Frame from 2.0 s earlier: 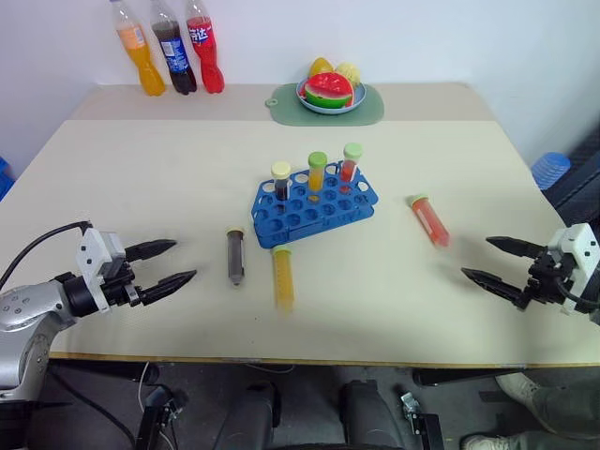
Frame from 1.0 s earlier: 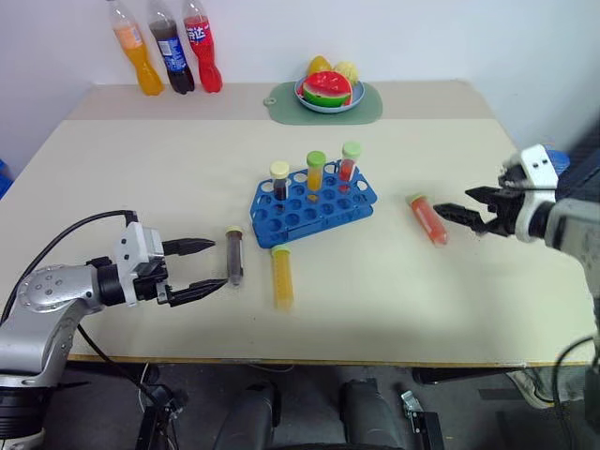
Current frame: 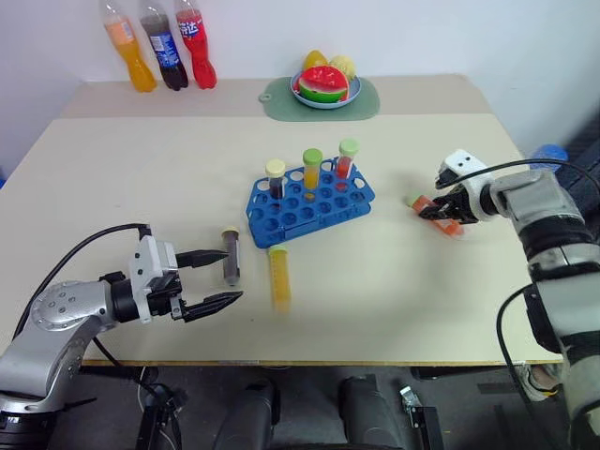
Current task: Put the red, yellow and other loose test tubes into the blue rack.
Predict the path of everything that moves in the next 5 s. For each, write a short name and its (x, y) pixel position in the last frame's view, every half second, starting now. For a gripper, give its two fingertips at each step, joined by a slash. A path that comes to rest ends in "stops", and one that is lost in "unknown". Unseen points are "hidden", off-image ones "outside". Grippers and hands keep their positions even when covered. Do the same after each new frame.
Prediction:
red test tube with green cap: (437, 216) (369, 187) (353, 172) (346, 169) (350, 187) (352, 187) (362, 190) (369, 192) stops
yellow test tube with green cap: (279, 278) (279, 278) (277, 278) (274, 278) (272, 278) (274, 278) (282, 277) (287, 277) (291, 276) (298, 276) (305, 275)
left gripper: (229, 254)/(243, 292) (224, 241)/(241, 275) (221, 238)/(240, 271) (223, 238)/(241, 271) (223, 236)/(241, 268) (220, 251)/(235, 285) (242, 252)/(251, 277) (283, 243)/(283, 255) (307, 246)/(299, 251) (314, 257)/(295, 259) (321, 268)/(291, 268)
right gripper: (433, 201)/(419, 215) (374, 172)/(357, 187) (361, 157)/(341, 168) (355, 156)/(335, 163) (361, 164)/(324, 187) (371, 221)/(348, 250) (374, 247)/(358, 281) (396, 277)/(389, 322) (401, 296)/(401, 349) (396, 302)/(394, 358) (390, 309)/(388, 367)

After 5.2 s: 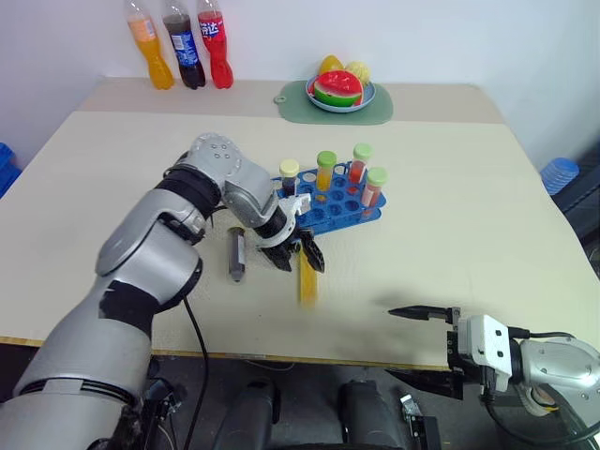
yellow test tube with green cap: (307, 275) (315, 249) (324, 217) (333, 186) (336, 198) stops
left gripper: (323, 272)/(290, 271) (319, 247)/(306, 250) (322, 212)/(324, 220) (324, 177)/(343, 190) (328, 192)/(347, 203) (325, 194)/(344, 204) (329, 191)/(347, 201) (309, 185)/(322, 195) (273, 179)/(277, 188) (243, 183)/(240, 191) (242, 224)/(237, 233)
right gripper: (388, 311)/(385, 370) (391, 305)/(388, 362) (396, 297)/(393, 352) (401, 290)/(397, 342) (408, 289)/(403, 342) (410, 272)/(400, 322) (412, 251)/(395, 296) (410, 239)/(390, 280) (406, 230)/(384, 268) (402, 223)/(379, 259) (398, 225)/(374, 259)

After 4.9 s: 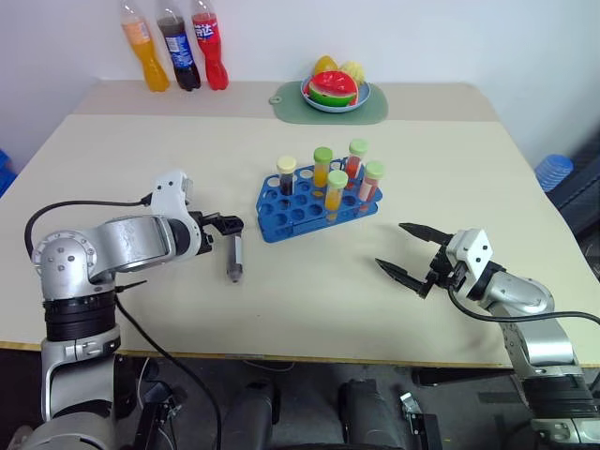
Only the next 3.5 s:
dark test tube with cream cap: (234, 254) (235, 254) (261, 233) (294, 207) (318, 197) (307, 198) (298, 205) (295, 206)
left gripper: (242, 222)/(238, 230) (241, 233)/(232, 247) (265, 223)/(258, 231) (291, 200)/(297, 210) (311, 192)/(326, 202) (300, 195)/(315, 205) (270, 202)/(295, 218) (237, 206)/(276, 231)
right gripper: (398, 224)/(375, 259) (396, 228)/(372, 262) (404, 229)/(381, 263) (415, 231)/(391, 266) (420, 232)/(397, 268) (426, 237)/(402, 270) stops

